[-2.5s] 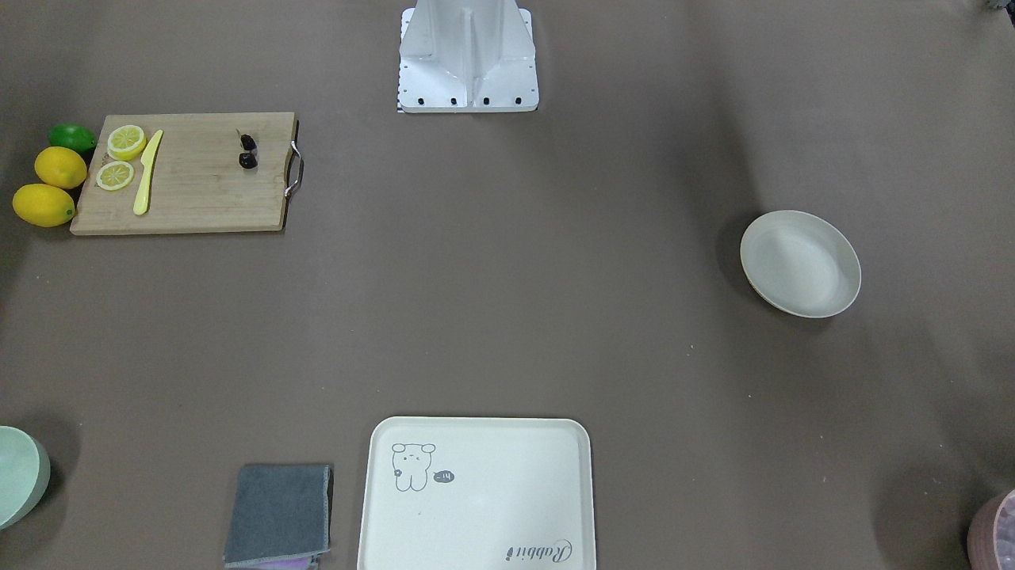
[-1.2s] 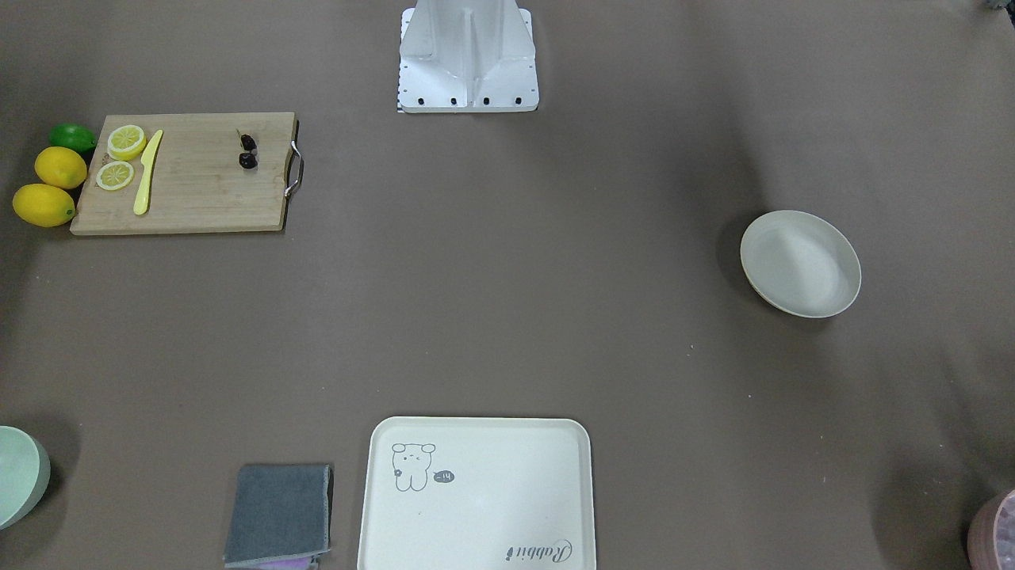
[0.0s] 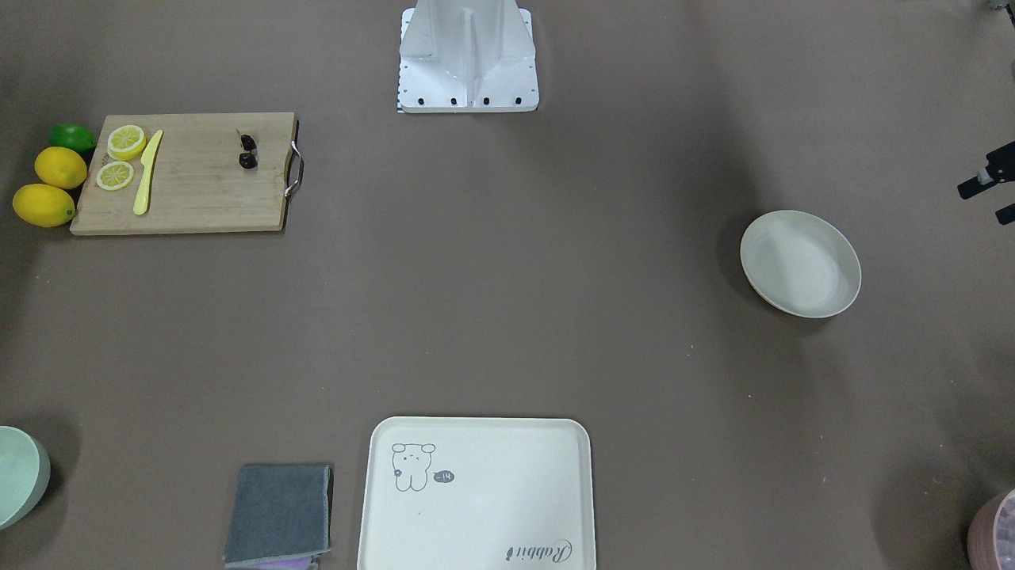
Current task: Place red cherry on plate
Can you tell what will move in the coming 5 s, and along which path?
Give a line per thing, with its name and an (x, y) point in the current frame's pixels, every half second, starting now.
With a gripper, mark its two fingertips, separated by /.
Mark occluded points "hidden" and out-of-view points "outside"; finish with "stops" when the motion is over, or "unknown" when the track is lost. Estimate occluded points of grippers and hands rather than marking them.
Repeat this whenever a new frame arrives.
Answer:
round cream plate: (801, 264) (801, 264) (801, 264) (801, 264) (800, 262) (795, 254) (790, 245) (702, 239) (567, 233) (473, 233) (465, 242)
right gripper: (959, 192)/(998, 218) (896, 241)/(941, 264) (858, 260)/(902, 280) (835, 268)/(874, 285) (832, 268)/(862, 281) (839, 263)/(859, 273) (845, 258)/(856, 264) (760, 250)/(767, 254) (624, 239)/(630, 242) (529, 235)/(534, 238) (518, 247)/(523, 250)

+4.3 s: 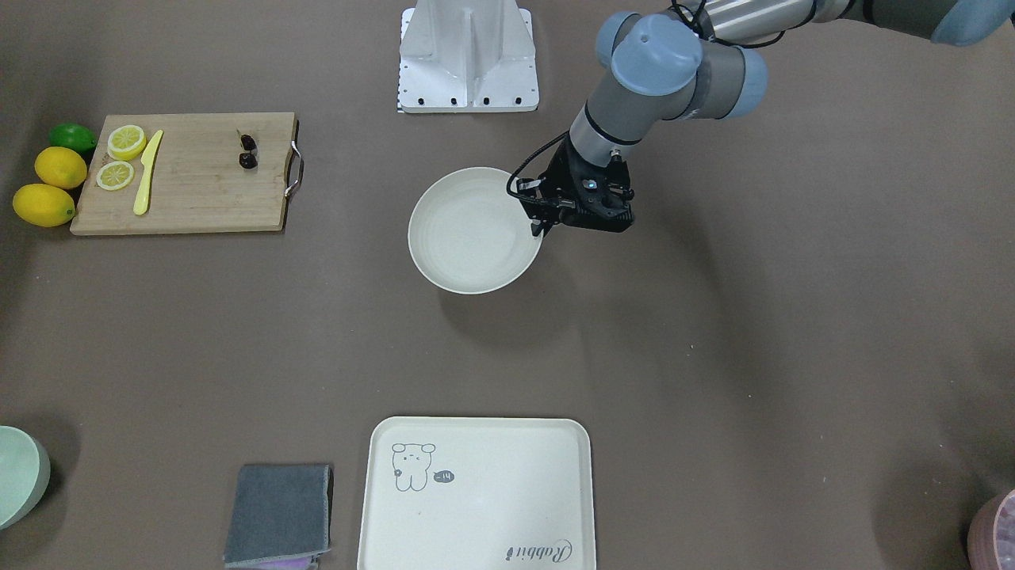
round cream plate: (476, 230) (468, 239) (462, 245) stops
left gripper: outside outside outside outside outside outside outside outside outside (0, 174)/(13, 168) (60, 170)/(86, 165)
right gripper: (533, 231)/(538, 234) (522, 243)/(527, 246) (546, 248)/(555, 253) (666, 234)/(691, 247) (786, 221)/(828, 241) (861, 212)/(913, 238) outside outside outside outside outside

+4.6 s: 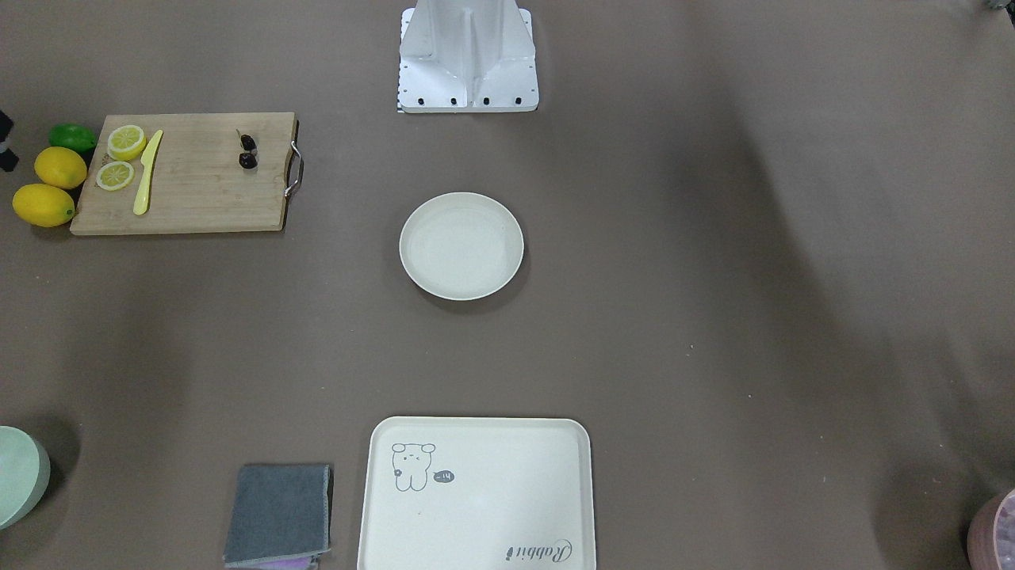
dark red cherry pair: (247, 152) (247, 152) (247, 152) (247, 152) (247, 152) (247, 152) (244, 152) (242, 152) (238, 145) (233, 129) (256, 121)
left gripper: (0, 174)/(13, 168) (80, 169)/(111, 164) (160, 163)/(210, 159) (210, 159)/(270, 156) (215, 158)/(271, 155) (221, 156)/(269, 153) (226, 155)/(261, 151) (232, 153)/(254, 150) (232, 144)/(249, 140) (227, 128)/(245, 123) (249, 119)/(271, 112)

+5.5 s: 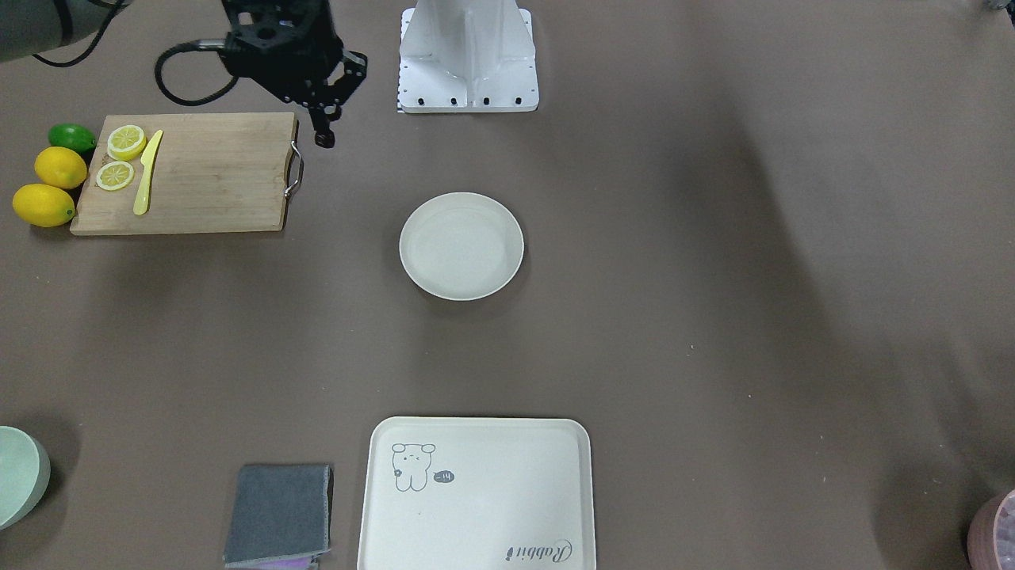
dark red cherry pair: (322, 130) (392, 180) (446, 229) (452, 253) (460, 249) stops
left gripper: (316, 125)/(336, 119) (386, 175)/(403, 172) (440, 224)/(453, 222) (447, 248)/(460, 247) (455, 244)/(468, 243) (463, 240)/(476, 240) (456, 241)/(487, 241) (411, 239)/(464, 238) (302, 229)/(376, 226) (48, 274)/(140, 266) outside

